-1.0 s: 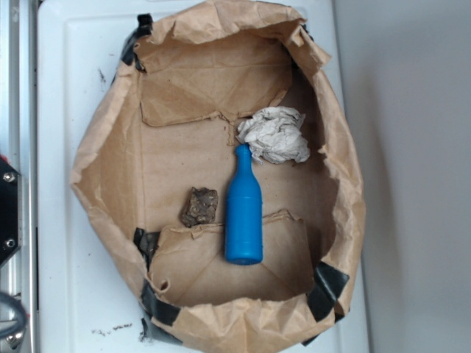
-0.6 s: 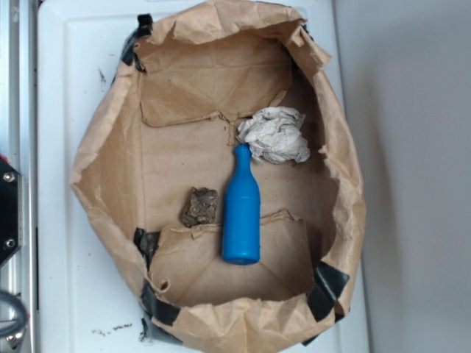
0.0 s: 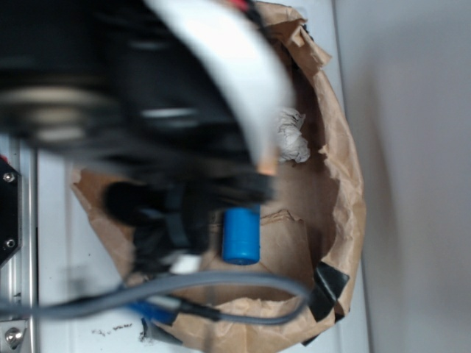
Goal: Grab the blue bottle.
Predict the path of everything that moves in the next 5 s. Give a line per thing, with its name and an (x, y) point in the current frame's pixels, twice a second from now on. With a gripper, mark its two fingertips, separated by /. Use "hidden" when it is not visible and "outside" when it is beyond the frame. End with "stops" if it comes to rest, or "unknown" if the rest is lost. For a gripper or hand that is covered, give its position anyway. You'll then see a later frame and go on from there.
blue plastic bottle: (241, 208) (241, 208) (241, 208) (241, 208) (241, 208) (241, 208) (241, 208) (241, 208) (241, 208) (233, 208) (223, 213)
black robot gripper: (147, 158)/(221, 158) (228, 161)/(286, 183) (151, 210)/(210, 217) (153, 212)/(213, 221) (155, 212)/(214, 221) (151, 202)/(214, 207) (258, 165)/(313, 196) (217, 196)/(278, 183) (206, 210)/(269, 196) (213, 219)/(262, 196) (205, 222)/(243, 201)

